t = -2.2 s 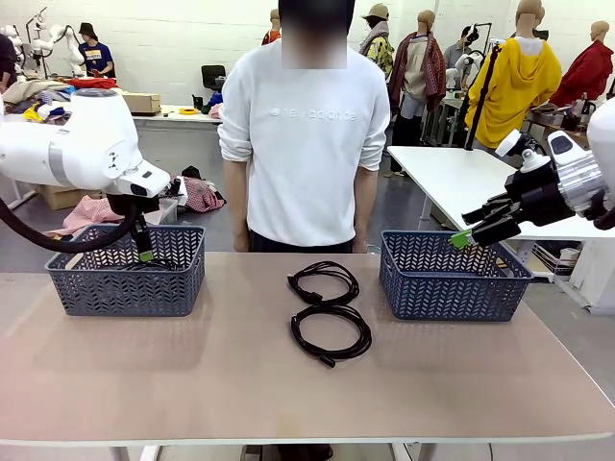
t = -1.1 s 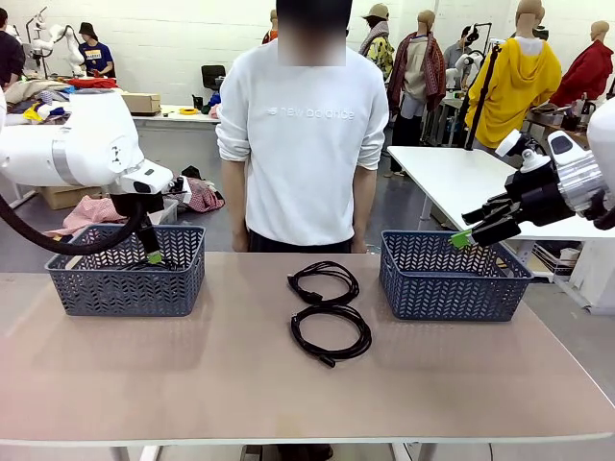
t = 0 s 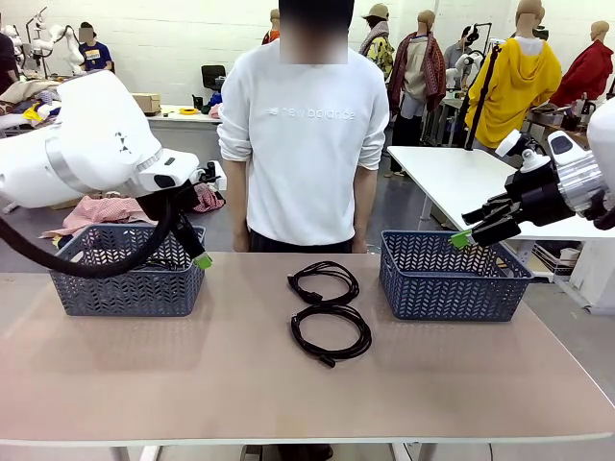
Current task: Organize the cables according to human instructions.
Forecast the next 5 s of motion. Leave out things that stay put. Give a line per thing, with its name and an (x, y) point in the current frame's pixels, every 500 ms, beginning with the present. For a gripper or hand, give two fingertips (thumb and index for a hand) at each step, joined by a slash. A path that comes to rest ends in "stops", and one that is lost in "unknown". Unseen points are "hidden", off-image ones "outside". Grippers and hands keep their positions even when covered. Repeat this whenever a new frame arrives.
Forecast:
hand on the right: (356, 255)/(361, 260) (356, 255)/(361, 260) (371, 235)/(370, 241) (409, 215)/(408, 227) (435, 224)/(447, 246) (434, 225)/(446, 246) (432, 225)/(444, 246) (431, 226)/(443, 246) outside outside outside
robot's left gripper: (206, 266)/(196, 245) (211, 282)/(201, 259) stops
robot's right gripper: (462, 224)/(451, 242) (462, 224)/(451, 242) (462, 224)/(451, 242) (462, 224)/(451, 242) (462, 224)/(451, 242) (462, 224)/(451, 242) (454, 226)/(442, 245) (414, 251)/(399, 272) (378, 280)/(362, 302) (372, 281)/(356, 302) (370, 284)/(353, 304)

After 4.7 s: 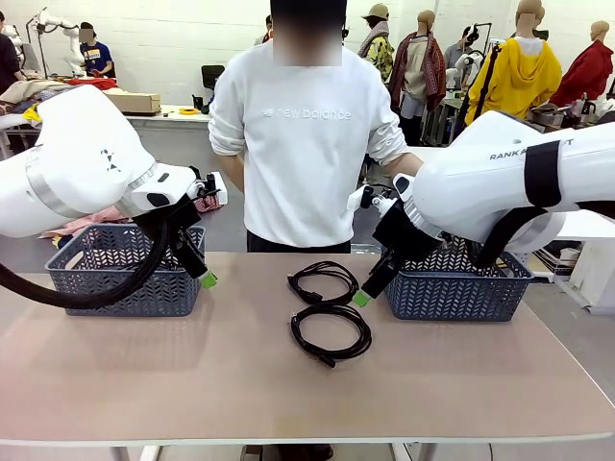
coiled black cable: (331, 334) (331, 334) (331, 334) (331, 334) (331, 334) (331, 334) (331, 334) (331, 334) (329, 334) (323, 330) (319, 327)
robot's right gripper: (372, 281)/(356, 302) (360, 292)/(341, 311) (336, 308)/(312, 328) (330, 319)/(307, 341) (318, 329)/(295, 352) (317, 331)/(295, 354) (314, 331)/(293, 354) (315, 334)/(296, 354) (309, 339)/(299, 350) (304, 344)/(302, 346) (299, 344)/(296, 347)

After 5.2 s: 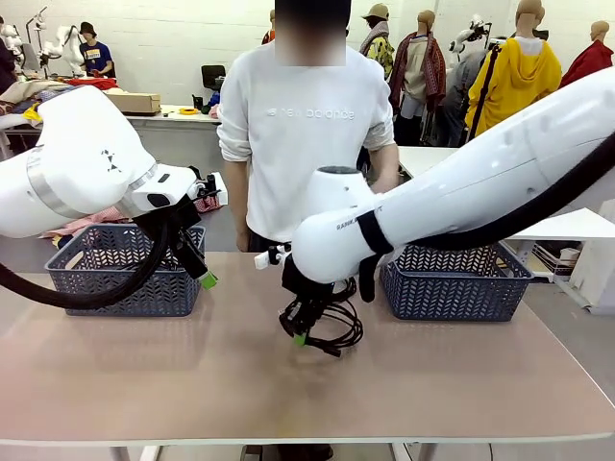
coiled black cable: (322, 325) (353, 277) (379, 253) (403, 244) (407, 242) (417, 237) (430, 231) (441, 233) (446, 250) (443, 284) (443, 284)
robot's right gripper: (302, 340)/(299, 343) (338, 295)/(336, 298) (392, 266)/(393, 270) (410, 264)/(410, 268) (408, 265)/(409, 268) (418, 260)/(419, 263) (432, 250)/(433, 254) (445, 254)/(447, 257) (448, 259)/(450, 262) (447, 254)/(452, 266) (448, 243)/(459, 264)

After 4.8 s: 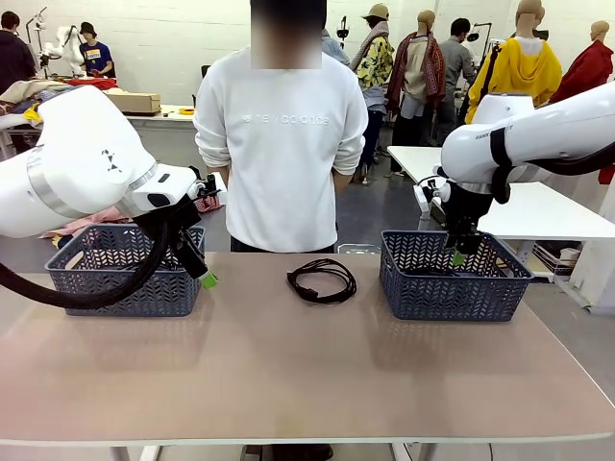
hand on the left: outside outside outside outside outside outside outside outside (216, 226)/(206, 237) (173, 213)/(161, 231) (166, 220)/(155, 239)
robot's right gripper: (448, 246)/(457, 265) (447, 243)/(458, 265) (446, 244)/(457, 265) (446, 243)/(457, 265) (441, 236)/(444, 256) (428, 259)/(424, 279) (419, 272)/(412, 295) stops

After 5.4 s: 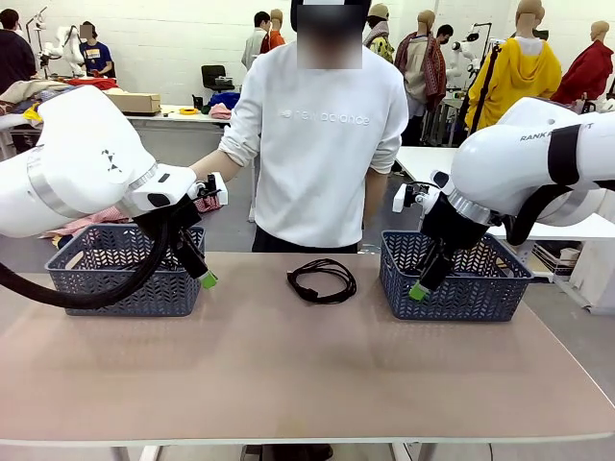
robot's left gripper: (211, 285)/(202, 261) (221, 282)/(217, 256) (259, 268)/(265, 243) (277, 269)/(284, 245) (278, 270)/(286, 245) (276, 275)/(288, 252) (281, 281)/(300, 261) (287, 290)/(310, 273) stops

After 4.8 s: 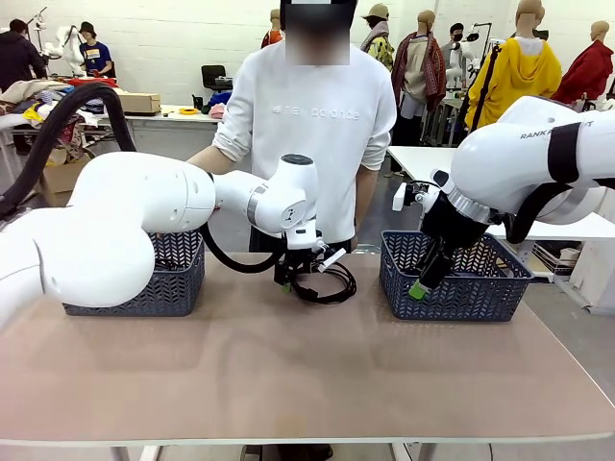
coiled black cable: (322, 281) (322, 281) (322, 281) (322, 281) (322, 281) (312, 275) (308, 257) (273, 215) (223, 199) (196, 203) (197, 205)
hand on the left: outside outside outside outside outside outside outside (228, 224)/(220, 233) (243, 241)/(238, 246) outside outside
robot's left gripper: (288, 291)/(308, 274) (288, 291)/(308, 274) (286, 292)/(307, 275) (288, 294)/(304, 281) (293, 292)/(299, 287) (295, 290)/(298, 288) (293, 275)/(296, 273) (269, 234)/(271, 230) (205, 221)/(207, 218) (183, 229)/(185, 226) (185, 229)/(186, 226)

